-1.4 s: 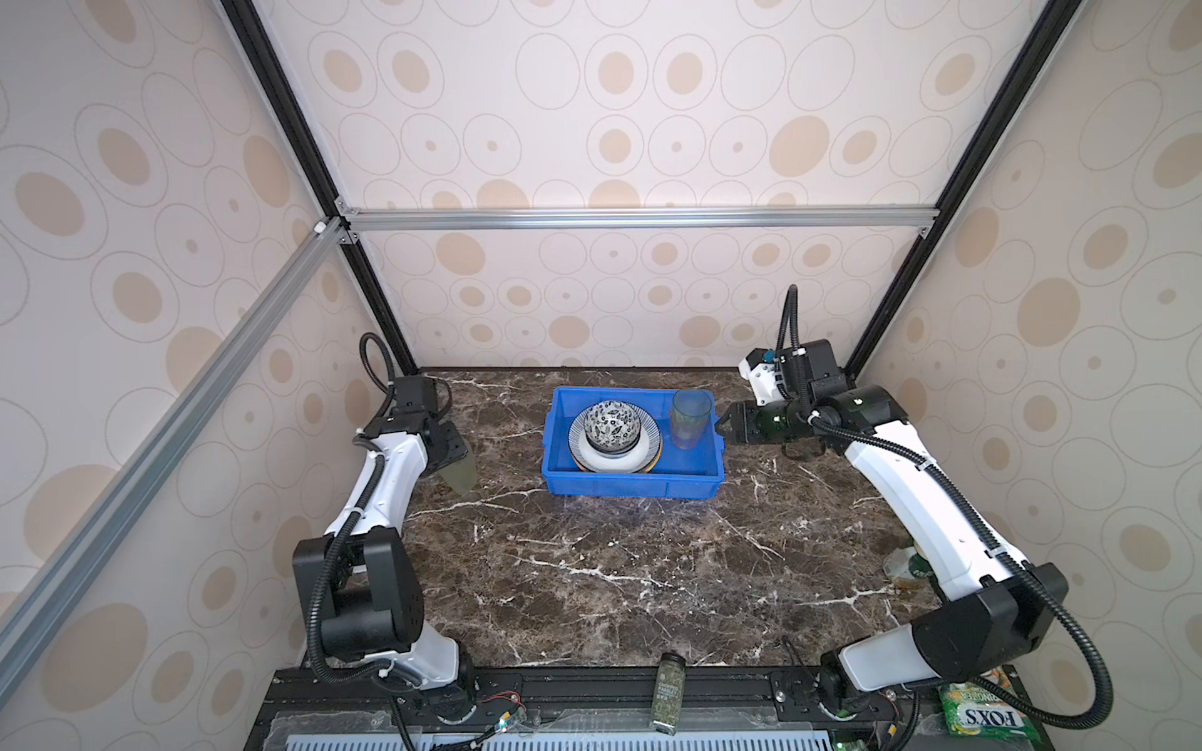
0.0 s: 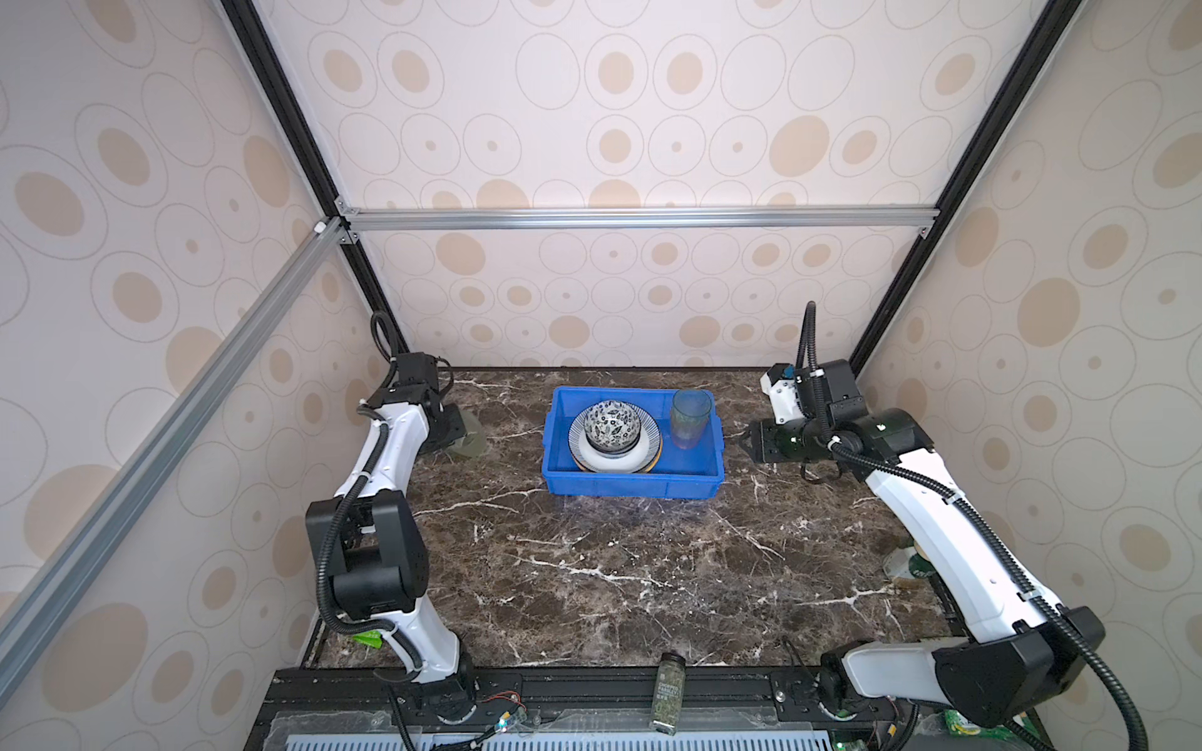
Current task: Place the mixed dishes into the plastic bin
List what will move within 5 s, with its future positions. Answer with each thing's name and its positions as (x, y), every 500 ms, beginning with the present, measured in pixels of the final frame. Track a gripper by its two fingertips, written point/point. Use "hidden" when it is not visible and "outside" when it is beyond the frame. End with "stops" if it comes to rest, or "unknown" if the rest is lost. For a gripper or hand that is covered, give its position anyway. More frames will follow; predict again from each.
green translucent cup: (468, 436) (523, 383) (586, 362) (639, 374) (676, 388) (682, 388) (682, 397) stops
robot's left gripper: (445, 439)/(447, 439) (500, 379)/(502, 379) (568, 361)/(570, 361) (616, 367)/(618, 368) (654, 373)/(656, 373) (663, 376)/(664, 376) (664, 389)/(665, 390) (664, 385)/(669, 386) (664, 383)/(670, 384) (645, 378)/(655, 381) (550, 375)/(572, 379)
robot's right gripper: (741, 438)/(763, 437) (766, 431)/(787, 433) (764, 439)/(788, 442) (763, 443)/(787, 446) (761, 444)/(783, 447) (757, 445)/(779, 448) (754, 446)/(776, 450) (753, 445)/(775, 449) (752, 446)/(773, 450) (750, 443)/(772, 447) (750, 427)/(776, 430)

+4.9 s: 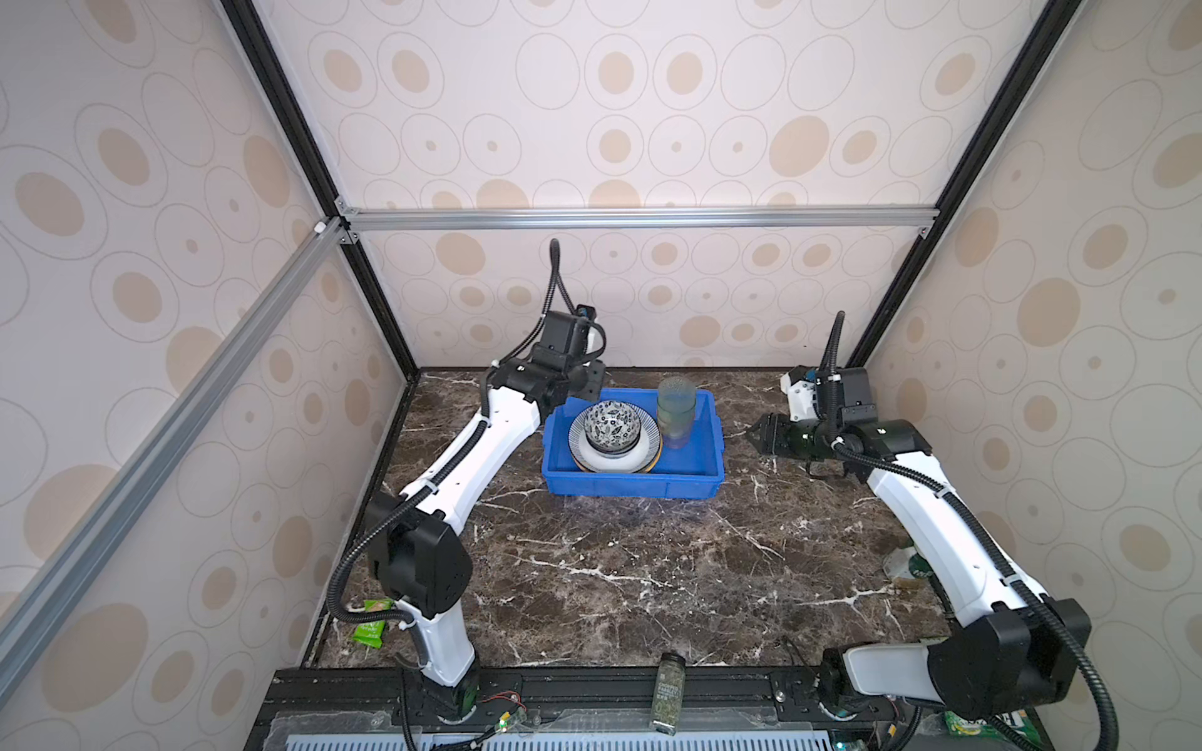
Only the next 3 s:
robot's left gripper: (576, 368)/(595, 372) (475, 391)/(527, 391) (443, 428)/(493, 421) (433, 457)/(483, 444) (433, 479)/(482, 465) (435, 484)/(486, 472) (438, 482)/(489, 472)
robot's right gripper: (749, 430)/(774, 434) (766, 422)/(796, 424) (799, 454)/(831, 461) (804, 462)/(837, 469) (800, 461)/(846, 473) (792, 466)/(838, 474) (772, 463)/(818, 465)

